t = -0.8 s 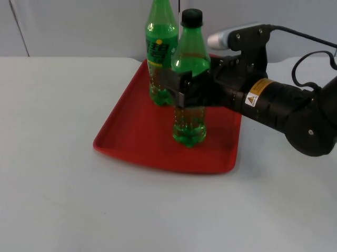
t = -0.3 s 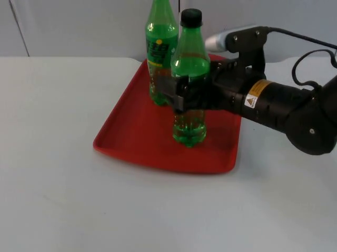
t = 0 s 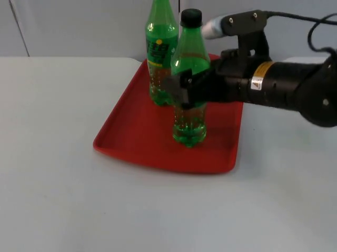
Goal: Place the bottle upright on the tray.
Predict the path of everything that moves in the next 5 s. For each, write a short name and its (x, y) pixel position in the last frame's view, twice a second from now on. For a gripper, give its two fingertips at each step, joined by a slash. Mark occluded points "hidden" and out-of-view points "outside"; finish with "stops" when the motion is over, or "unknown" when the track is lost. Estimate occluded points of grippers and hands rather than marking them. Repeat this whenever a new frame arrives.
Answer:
robot's right gripper: (173, 81)/(210, 68) (202, 77)/(243, 67) (228, 110)/(275, 96) (216, 140)/(258, 126) (264, 126)/(307, 109) outside outside stops

